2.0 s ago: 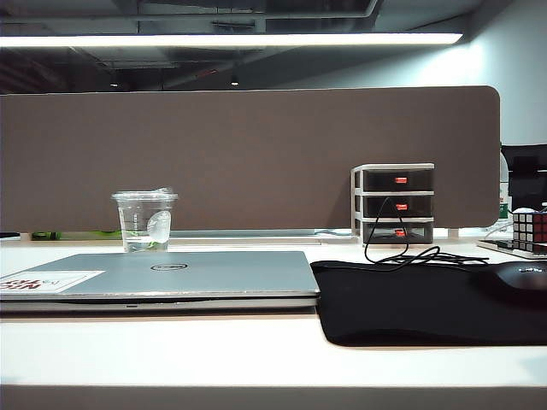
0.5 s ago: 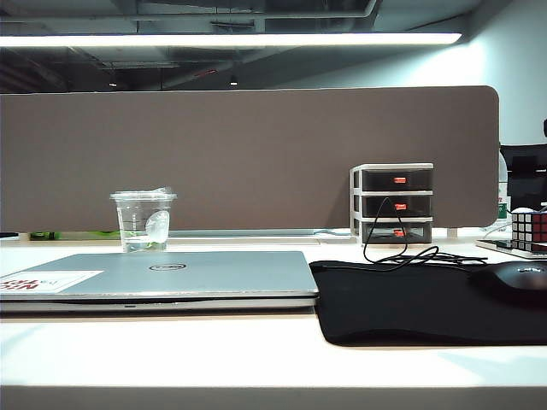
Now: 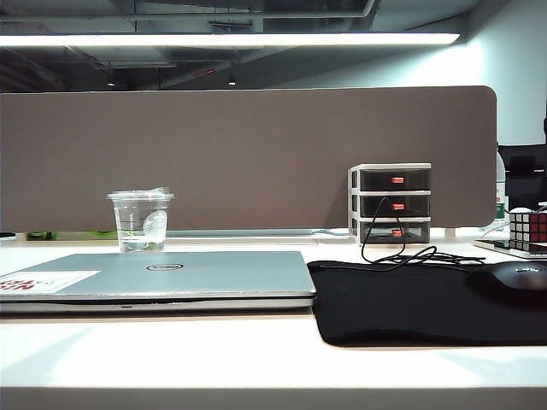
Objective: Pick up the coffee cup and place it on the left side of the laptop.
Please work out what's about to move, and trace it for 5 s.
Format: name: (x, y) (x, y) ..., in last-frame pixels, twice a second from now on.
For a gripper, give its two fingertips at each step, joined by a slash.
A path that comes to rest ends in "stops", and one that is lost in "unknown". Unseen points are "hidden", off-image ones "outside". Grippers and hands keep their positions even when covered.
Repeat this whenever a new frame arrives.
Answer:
robot's left gripper: outside outside/(47, 24) (16, 130)/(72, 123) (28, 177)/(77, 165) (71, 170)/(108, 168) (109, 205)/(133, 199) (111, 219)/(135, 218) (111, 232)/(136, 231) (128, 230)/(152, 230) (128, 222)/(155, 223) (136, 230)/(166, 231)

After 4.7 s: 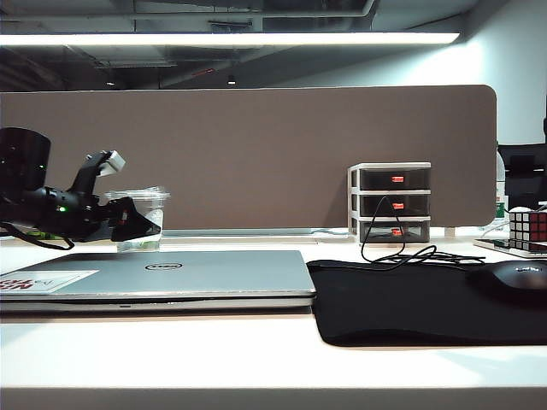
clear plastic lidded cup: (138, 220) (139, 220) (139, 220) (135, 218) (104, 207) (41, 200) (3, 216) (2, 225) (3, 229) (6, 233) (9, 233)
robot's left gripper: (132, 230)/(160, 230) (136, 228)/(166, 229) (137, 227)/(165, 228) (141, 222)/(161, 224) (117, 194)/(138, 194) (44, 196)/(68, 196) outside/(14, 207) outside/(13, 226) outside/(19, 237) outside/(26, 234) outside/(15, 237)

